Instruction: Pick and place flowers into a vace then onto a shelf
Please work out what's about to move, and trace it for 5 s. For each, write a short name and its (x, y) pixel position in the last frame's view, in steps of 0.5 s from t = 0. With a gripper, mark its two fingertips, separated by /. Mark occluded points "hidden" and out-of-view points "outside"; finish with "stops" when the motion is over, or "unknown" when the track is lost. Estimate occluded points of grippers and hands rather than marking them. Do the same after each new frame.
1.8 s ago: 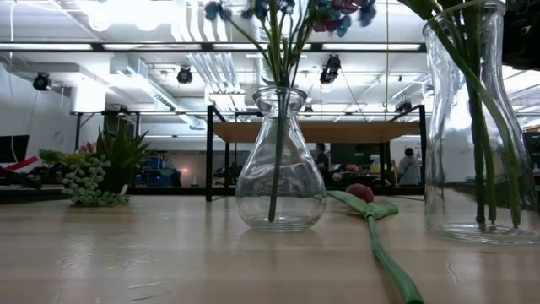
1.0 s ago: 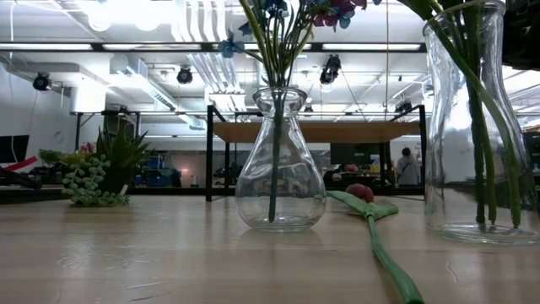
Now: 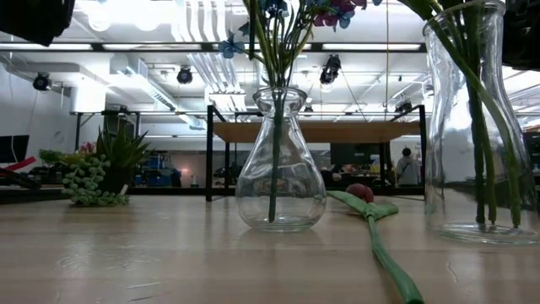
small round glass vase: (281, 165) (281, 165) (276, 165) (259, 165) (239, 166) stops
blue flower bunch: (278, 72) (280, 72) (280, 72) (272, 72) (259, 73) stops
green-stemmed flower: (252, 24) (264, 39) (270, 59) (263, 78) (251, 82) (247, 84) stops
robot's left gripper: outside outside outside outside (270, 31)/(270, 30) (266, 44)/(266, 43) (268, 40)/(269, 37) (262, 20)/(265, 0) (243, 2)/outside outside outside

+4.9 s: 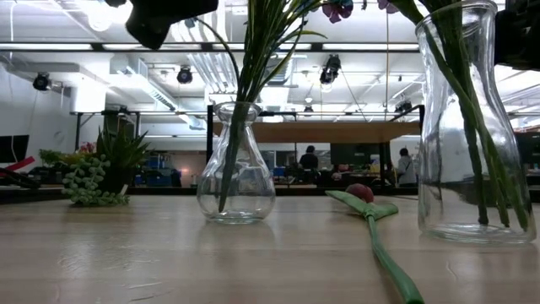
red tulip: (372, 221) (372, 221) (372, 221) (372, 221) (372, 221) (372, 221) (372, 221) (372, 221) (372, 221) (377, 224) (388, 229)
robot's left gripper: outside outside outside (247, 8)/outside (308, 34)/outside (314, 114)/(384, 74) (321, 166)/(385, 140) (329, 213)/(386, 196) (328, 224)/(369, 215) (331, 232)/(343, 229) (351, 216)/(364, 212)
robot's right gripper: (431, 31)/(431, 31) (431, 31)/(431, 31) (431, 31)/(431, 31) (431, 32)/(431, 32) (429, 44)/(429, 44) (429, 46)/(429, 46) stops

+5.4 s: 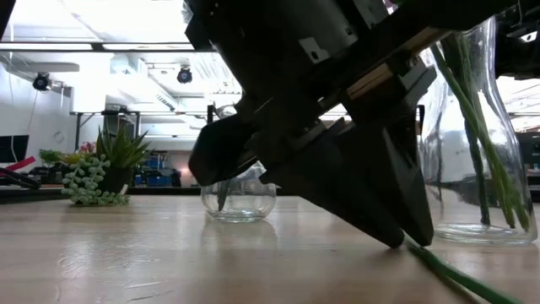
tall glass vase with flowers: (470, 127) (470, 127) (470, 127) (475, 127) (484, 127) stops
red tulip: (397, 234) (397, 234) (397, 234) (408, 232) (385, 233) (283, 240) (221, 230) (186, 222) (187, 225) (196, 225) (196, 226)
robot's left gripper: (374, 210)/(388, 206) (376, 204)/(421, 189) (369, 241)/(426, 231) (359, 264)/(373, 262) (334, 257)/(334, 257) (224, 250)/(224, 250) (73, 204)/(73, 204) outside outside (141, 206)/(151, 211) (110, 257)/(112, 262)

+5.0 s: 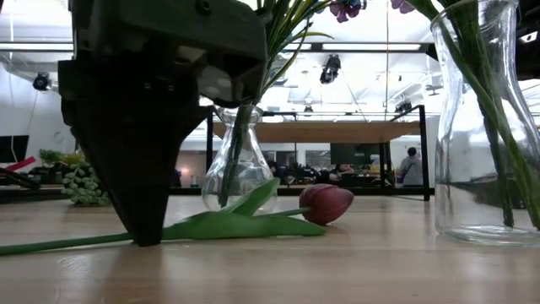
red tulip: (196, 226) (151, 174) (105, 121) hidden hidden hidden hidden hidden hidden (240, 51) (239, 72)
robot's left gripper: (110, 257)/(112, 262) (44, 201)/(44, 201) outside outside outside outside outside outside outside outside (240, 20)/(240, 20)
robot's right gripper: (429, 50)/(429, 50) (428, 51)/(428, 51) (428, 52)/(428, 52) (428, 53)/(428, 53) (428, 53)/(428, 53) (428, 53)/(428, 53) (429, 48)/(429, 48) (430, 35)/(430, 35) stops

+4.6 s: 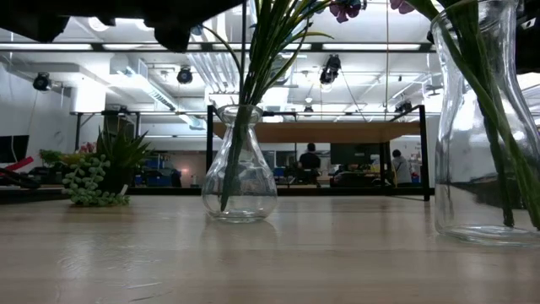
red tulip: (243, 55) (238, 76) (241, 87) stops
robot's left gripper: outside (238, 27)/(238, 27) (236, 38)/(236, 30) (215, 32)/(212, 18) (160, 40)/(151, 25) (128, 13)/(127, 12) (130, 25)/(130, 25) (120, 44)/(120, 44) (120, 53)/(120, 53) stops
robot's right gripper: (430, 35)/(430, 35) (430, 35)/(430, 35) (430, 35)/(430, 35) (430, 35)/(430, 35) (430, 35)/(430, 35) (430, 36)/(430, 36) (428, 43)/(428, 43) (429, 54)/(421, 62) (469, 47)/(438, 71) outside/(518, 40) outside/(524, 37)

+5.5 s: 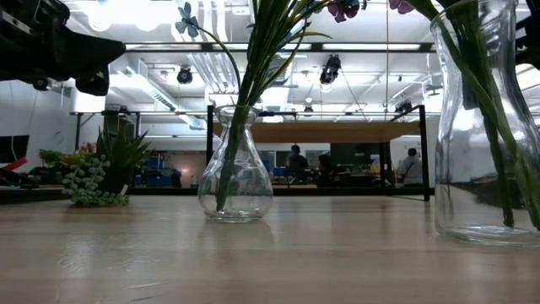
tall glass vase with flowers: (486, 127) (486, 127) (486, 127) (479, 109) (487, 85) (518, 82) (527, 118) hidden hidden hidden (512, 15)
blue flower bunch: (256, 72) (256, 72) (256, 72) (259, 73) (261, 73) (261, 73) (260, 72) (262, 73) (269, 75) (278, 78) (279, 79)
green-stemmed flower: (249, 84) (249, 84) (249, 84) (251, 84) (254, 84) (254, 84) (254, 84) (254, 84) (259, 85) (264, 87) (264, 87)
purple flower bunch: (447, 44) (447, 44) (447, 44) (451, 32) (463, 18) (474, 14) (433, 13) (359, 3) hidden (433, 136) (422, 232)
robot's right gripper: outside/(461, 71) (520, 42)/(419, 84) (502, 47)/(416, 89) (475, 53)/(430, 73) outside/(452, 5) outside/(469, 27) outside/(498, 59) outside outside outside outside

